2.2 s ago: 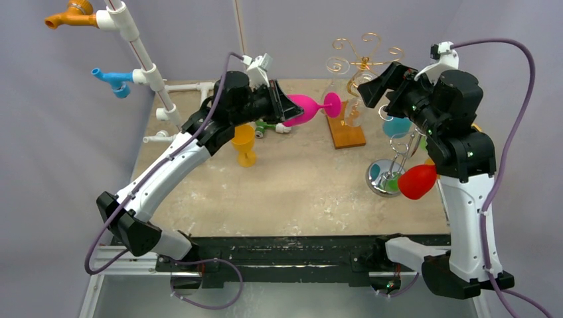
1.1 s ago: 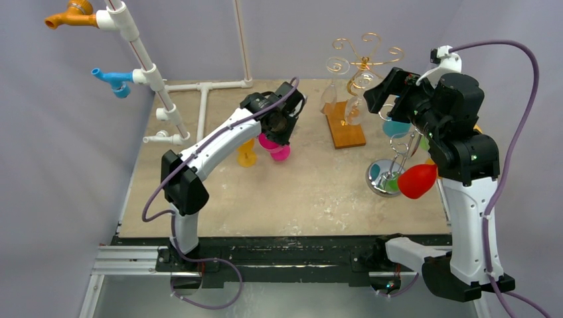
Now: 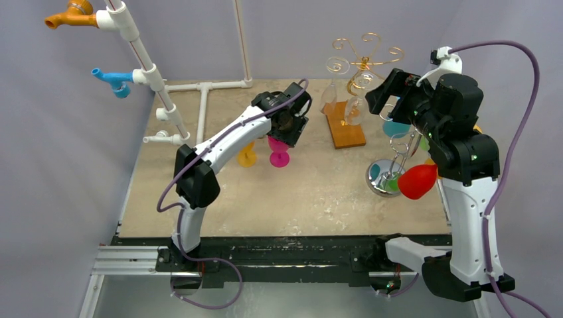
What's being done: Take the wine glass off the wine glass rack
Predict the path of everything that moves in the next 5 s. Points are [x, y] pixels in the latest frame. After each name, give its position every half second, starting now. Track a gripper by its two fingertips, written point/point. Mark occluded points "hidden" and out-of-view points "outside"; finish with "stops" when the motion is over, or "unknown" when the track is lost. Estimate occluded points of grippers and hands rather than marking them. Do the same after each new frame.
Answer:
robot's left gripper: [279, 140]/[291, 145] [278, 131]/[299, 142] [279, 127]/[303, 141] [279, 136]/[302, 151] stops
robot's right gripper: [369, 94]/[398, 101] [377, 95]/[408, 103] [393, 90]/[426, 102] [393, 88]/[425, 98] [397, 92]/[429, 100] [396, 92]/[429, 101] [395, 91]/[427, 100] [395, 93]/[426, 101] [396, 95]/[427, 103] [398, 94]/[425, 101] [398, 90]/[425, 97]

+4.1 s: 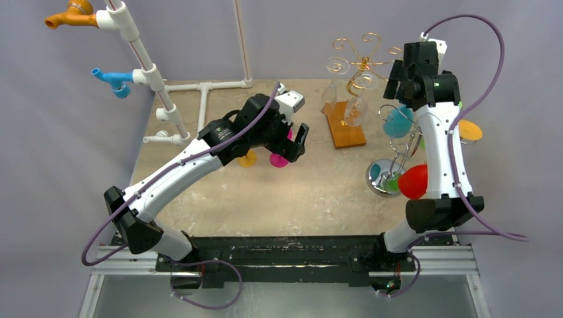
blue wine glass: [401, 118] [402, 115] [402, 111] [403, 108] [406, 108] [409, 110] [405, 116] [399, 115] [394, 107] [392, 99] [392, 95]
robot's right gripper: [397, 95]/[427, 103] [398, 93]/[425, 100] [398, 90]/[425, 97] [401, 85]/[427, 92] [404, 85]/[430, 93] [407, 87]/[434, 96] [404, 94]/[431, 102] [401, 95]/[428, 103] [398, 88]/[426, 96] [397, 78]/[424, 87] [399, 73]/[426, 82]

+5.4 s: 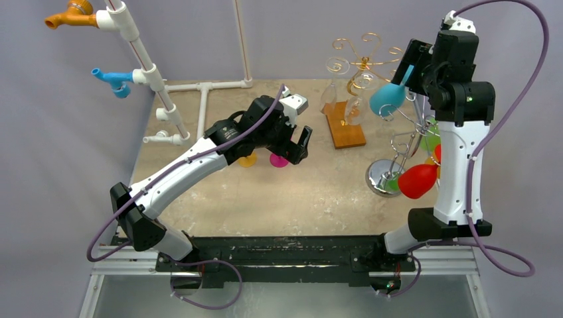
blue wine glass: [392, 95] [393, 95] [395, 91] [396, 90] [398, 90] [399, 89] [402, 87] [410, 82] [417, 76] [368, 68] [328, 63]
robot's left gripper: [284, 140]/[307, 154] [284, 140]/[307, 154] [285, 139]/[307, 154] [285, 140]/[308, 154] [286, 140]/[308, 154] [287, 139]/[309, 153] [287, 139]/[309, 153] [287, 139]/[310, 152] [291, 133]/[314, 145] [285, 76]/[304, 81] [288, 62]/[292, 64]
robot's right gripper: [400, 73]/[428, 82] [401, 72]/[429, 81] [404, 68]/[433, 78] [406, 69]/[434, 79] [407, 69]/[436, 78] [409, 66]/[438, 76] [412, 64]/[442, 75] [420, 63]/[450, 74] [433, 61]/[465, 74] [386, 57]/[409, 62] [357, 45]/[373, 49]

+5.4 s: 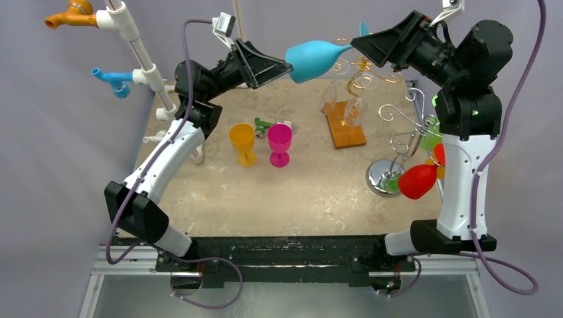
blue wine glass: [322, 58] [312, 68] [302, 80] [276, 118] [228, 166] [215, 172] stops
robot's left gripper: [293, 64]/[292, 65] [293, 70]/[291, 70] [294, 82]/[294, 82] [272, 122]/[272, 122] [235, 169]/[236, 169] [224, 179]/[224, 179] [223, 175]/[226, 176] [217, 163]/[231, 167] [220, 141]/[241, 147] [251, 134]/[274, 145] [270, 144]/[290, 156]
robot's right gripper: [355, 40]/[368, 42] [348, 43]/[357, 46] [350, 53]/[362, 54] [370, 66]/[393, 70] [355, 72]/[378, 76] [335, 77]/[359, 80] [336, 77]/[361, 79] [337, 78]/[362, 79] [348, 79]/[375, 83] [390, 89]/[422, 101] [426, 127]/[460, 147]

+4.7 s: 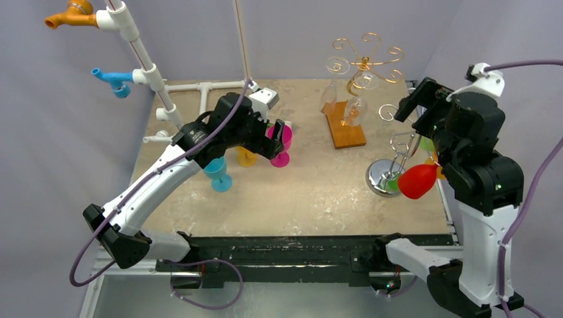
robot's left gripper: [261, 136]/[282, 147] [273, 145]/[293, 159] [274, 147]/[294, 160] stops
robot's right gripper: [404, 100]/[437, 114] [428, 139]/[461, 159] [428, 143]/[462, 162] [430, 142]/[464, 161] [431, 145]/[463, 165] [432, 144]/[463, 165] [433, 145]/[461, 165] [434, 145]/[460, 163] [435, 146]/[462, 164] [433, 147]/[460, 164] [431, 142]/[457, 159]

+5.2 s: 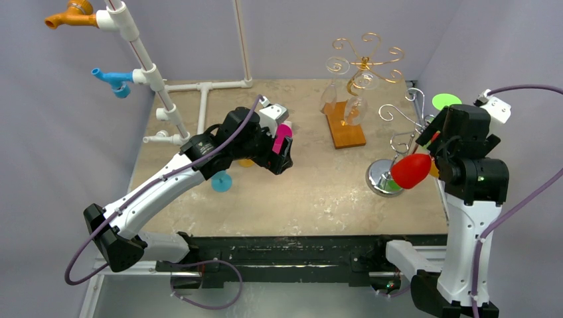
red wine glass: [417, 166] [422, 164] [426, 165] [429, 167] [432, 171] [434, 176] [432, 180] [420, 178] [404, 171] [377, 158] [357, 142]
robot's left gripper: [272, 149]/[292, 163] [272, 150]/[292, 164] [273, 151]/[293, 164] [273, 151]/[293, 164] [273, 151]/[293, 165] [274, 152]/[294, 165] [276, 155]/[295, 168] [283, 156]/[301, 167] [296, 150]/[313, 158] [313, 148]/[323, 149] [324, 149]/[327, 146]
robot's right gripper: [432, 136]/[458, 154] [439, 133]/[465, 151] [443, 135]/[469, 153] [445, 136]/[471, 155] [450, 142]/[477, 162] [450, 147]/[478, 167] [447, 151]/[475, 171] [434, 151]/[461, 169] [420, 143]/[447, 159] [397, 129]/[419, 143] [383, 112]/[401, 126]

